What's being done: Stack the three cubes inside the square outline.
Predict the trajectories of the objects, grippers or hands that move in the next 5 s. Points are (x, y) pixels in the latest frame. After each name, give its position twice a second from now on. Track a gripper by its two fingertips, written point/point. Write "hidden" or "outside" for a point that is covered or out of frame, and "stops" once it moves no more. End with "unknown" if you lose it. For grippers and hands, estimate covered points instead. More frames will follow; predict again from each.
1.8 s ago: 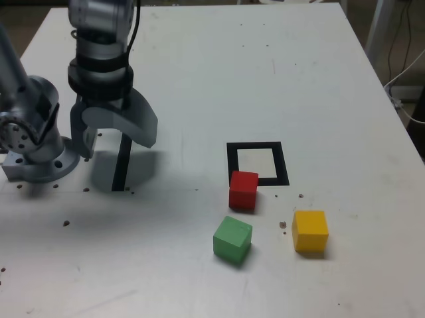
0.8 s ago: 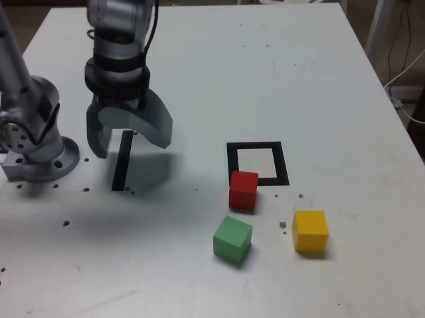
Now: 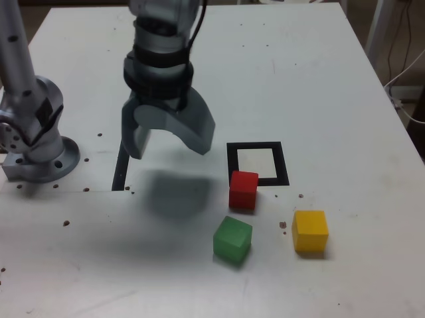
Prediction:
red cube: (244, 191) (244, 191) (242, 191) (240, 190) (237, 189) (234, 187) (241, 165) (256, 138) (260, 146) (260, 152) (263, 154)
gripper: (204, 164)/(144, 149) (232, 183)/(172, 164) (258, 207)/(200, 184) (254, 215)/(212, 197) (227, 207)/(214, 201) (227, 206)/(215, 201) (237, 181)/(225, 177) (254, 158)/(242, 155) (257, 166)/(245, 163) (257, 171)/(245, 168) (274, 179)/(244, 171)

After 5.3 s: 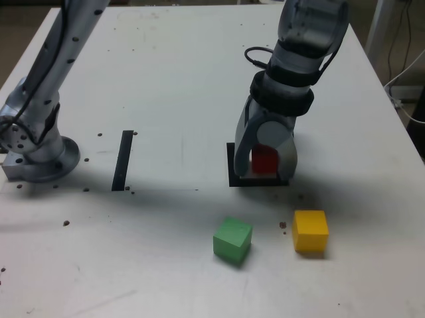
yellow cube: (310, 231) (310, 231) (310, 231) (310, 231) (310, 231) (310, 231) (309, 228) (301, 207) (292, 186) (279, 146) (272, 127)
gripper: (298, 182)/(243, 168) (297, 183)/(242, 168) (293, 163)/(237, 149) (324, 160)/(260, 147) (348, 213)/(281, 198) (331, 245)/(281, 232) (303, 243)/(290, 239) (303, 243)/(290, 240) (288, 205)/(275, 201) (273, 154)/(261, 152) (267, 137)/(255, 135)

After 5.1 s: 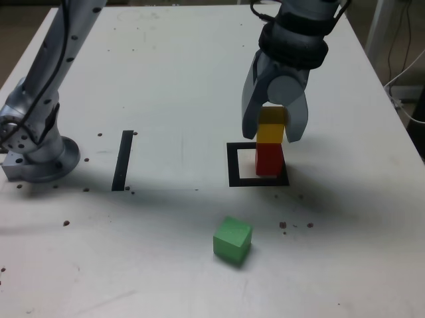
yellow cube: (272, 125) (272, 131) (272, 138) (271, 141) (270, 144) (270, 144) (270, 144) (270, 144) (270, 144) hidden hidden
gripper: (267, 137)/(255, 135) (267, 144)/(256, 141) (267, 151)/(256, 148) (292, 161)/(255, 150) (308, 164)/(252, 147) (307, 139)/(246, 123) (273, 177)/(205, 152) (260, 218)/(193, 188) (259, 248)/(195, 218) (248, 272)/(194, 242) (216, 269)/(197, 258)

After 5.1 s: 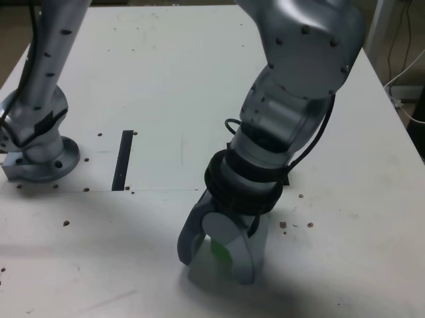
green cube: (229, 241) (222, 235) (229, 201) (249, 155) (260, 141) (271, 126) (274, 123) stops
gripper: (214, 268)/(199, 259) (216, 268)/(201, 259) (215, 231)/(199, 222) (266, 164)/(249, 159) (274, 141)/(258, 138) (274, 148)/(258, 144) (301, 159)/(256, 147) (317, 162)/(254, 144) (305, 105)/(238, 95) (220, 103)/(155, 92) (172, 135)/(112, 127)

